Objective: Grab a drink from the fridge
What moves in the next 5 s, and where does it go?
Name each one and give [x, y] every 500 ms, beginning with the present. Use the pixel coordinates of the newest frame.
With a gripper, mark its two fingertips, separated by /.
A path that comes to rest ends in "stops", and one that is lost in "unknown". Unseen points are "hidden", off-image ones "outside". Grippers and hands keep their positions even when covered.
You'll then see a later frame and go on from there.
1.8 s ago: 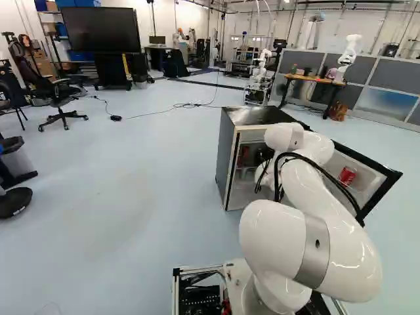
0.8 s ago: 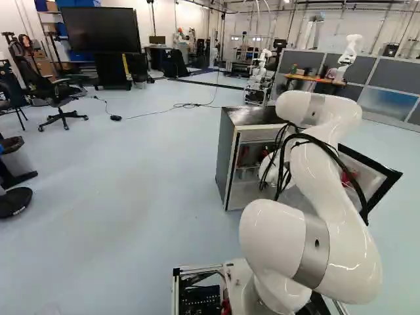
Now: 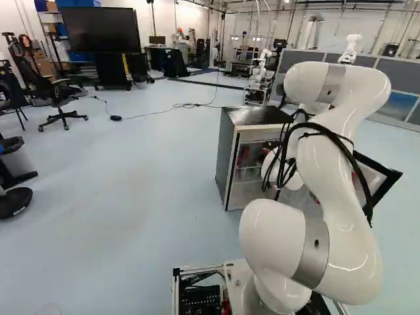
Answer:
red soda can: [265, 156] [262, 156] [260, 156] [257, 154] [258, 150] [260, 144] [261, 139] [262, 131] [263, 124] [263, 118] [262, 117]
robot's right gripper: [260, 154]/[268, 155] [259, 153]/[266, 154] [254, 155]/[263, 155] [251, 152]/[259, 153] [252, 147]/[260, 147] [253, 141]/[262, 141] [255, 135]/[263, 135] [255, 128]/[264, 128] [257, 120]/[266, 119] [257, 115]/[266, 114] [256, 114]/[264, 113]

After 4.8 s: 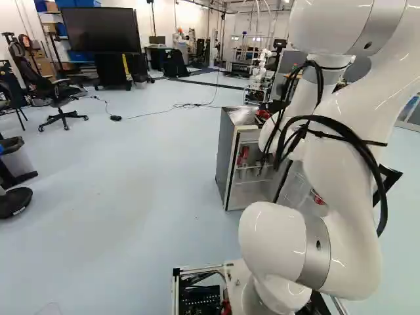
robot's right gripper: [256, 114]/[265, 114] [256, 113]/[264, 112] [255, 113]/[263, 113] [254, 113]/[263, 112] [249, 114]/[271, 113] [255, 112]/[278, 110] [266, 107]/[290, 106] [278, 109]/[304, 109] [294, 114]/[321, 117] [308, 119]/[336, 126] [318, 121]/[346, 131]

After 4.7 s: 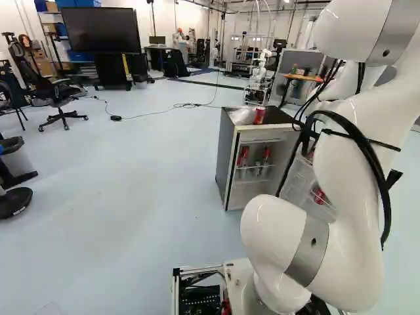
black mini fridge door: [333, 182] [333, 182] [333, 182] [333, 182] [333, 182] [333, 182] [324, 184] [313, 185] [302, 185] [291, 185] [282, 185]
robot's right gripper: [312, 120]/[341, 128] [321, 122]/[350, 133] [328, 125]/[356, 138] [330, 133]/[357, 148] [335, 138]/[361, 154] [335, 139]/[362, 156] [329, 144]/[355, 162] [330, 142]/[356, 159] [330, 144]/[358, 162] [332, 153]/[365, 169] [333, 165]/[371, 177]

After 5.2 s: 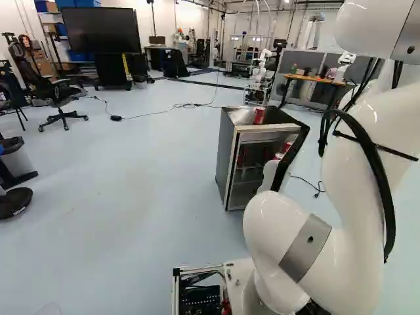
black mini fridge door: [280, 184] [275, 184] [274, 183] [274, 183] [273, 183] [269, 181] [265, 178] [263, 174] [262, 172] stops
robot's right gripper: [332, 171]/[371, 180] [326, 181]/[363, 182] [314, 182]/[345, 177] [299, 177]/[327, 172] [291, 170]/[317, 168] [281, 171]/[306, 169] [269, 162]/[293, 158] [259, 156]/[282, 151] [255, 155]/[277, 150] [254, 153]/[276, 148] [252, 151]/[274, 146]

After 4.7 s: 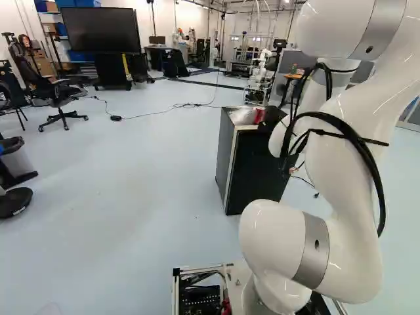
robot's right gripper: [253, 152]/[275, 147] [252, 151]/[274, 146] [250, 149]/[272, 144] [249, 148]/[270, 143] [248, 147]/[268, 142] [249, 150]/[271, 144] [251, 148]/[274, 144] [253, 137]/[277, 134] [254, 127]/[278, 125] [252, 122]/[275, 120] [249, 119]/[271, 116]

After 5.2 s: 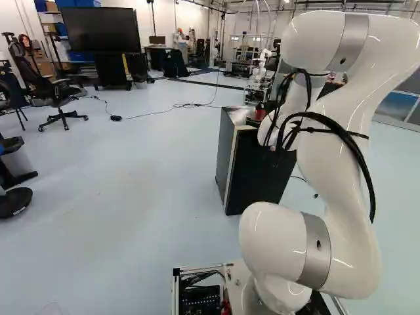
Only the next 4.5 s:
red soda can: [259, 116] [259, 116] [259, 115] [260, 114] [260, 109] [260, 105] [259, 104] [257, 104] [248, 107] [239, 116]
robot's right gripper: [248, 117]/[270, 115] [247, 114]/[268, 112] [251, 113]/[263, 112] [253, 110]/[261, 109] [254, 104]/[262, 103] [255, 100]/[263, 99] [253, 100]/[262, 99] [249, 102]/[257, 101] [241, 105]/[250, 105] [233, 115]/[243, 114]

